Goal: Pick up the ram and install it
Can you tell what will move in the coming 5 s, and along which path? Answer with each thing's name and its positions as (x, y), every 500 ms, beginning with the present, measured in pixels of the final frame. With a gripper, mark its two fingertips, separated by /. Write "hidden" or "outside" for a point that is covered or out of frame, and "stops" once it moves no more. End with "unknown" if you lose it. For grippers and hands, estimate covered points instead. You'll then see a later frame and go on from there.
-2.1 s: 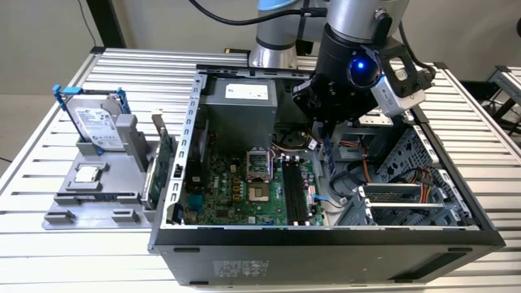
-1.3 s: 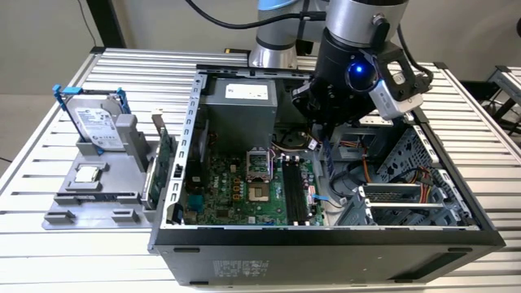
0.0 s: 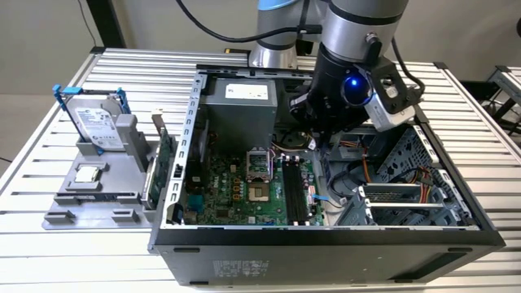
RAM stick: (324, 163) (323, 166) (322, 168) (321, 171) (320, 174) (317, 176) (314, 178) (312, 180) (310, 182) stops
gripper: (321, 143)/(321, 143) (320, 146)/(320, 146) (319, 149)/(319, 149) (318, 151)/(318, 151) (317, 154)/(317, 154) (316, 157)/(316, 157) (312, 160)/(312, 160) (309, 163)/(309, 163) (308, 166)/(308, 166) (308, 170)/(308, 170) (308, 172)/(308, 172)

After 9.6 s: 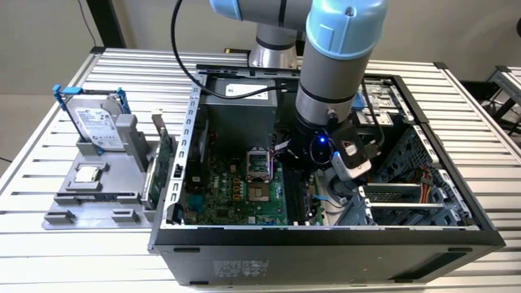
gripper: (303, 178)/(303, 178) (303, 178)/(303, 178) (303, 178)/(303, 178) (302, 178)/(302, 178) (302, 179)/(302, 179) (302, 180)/(302, 180) (302, 180)/(302, 180) (301, 181)/(301, 181) (301, 181)/(301, 181) (324, 176)/(280, 178) (325, 173)/(281, 174)

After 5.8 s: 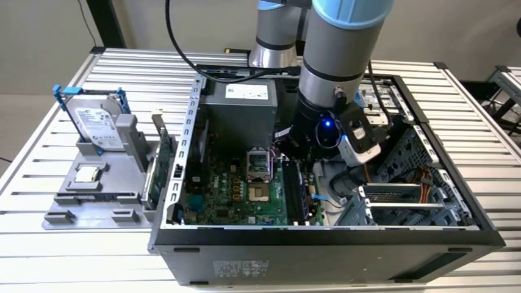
gripper: (329, 164)/(283, 165) (305, 168)/(305, 168) stops

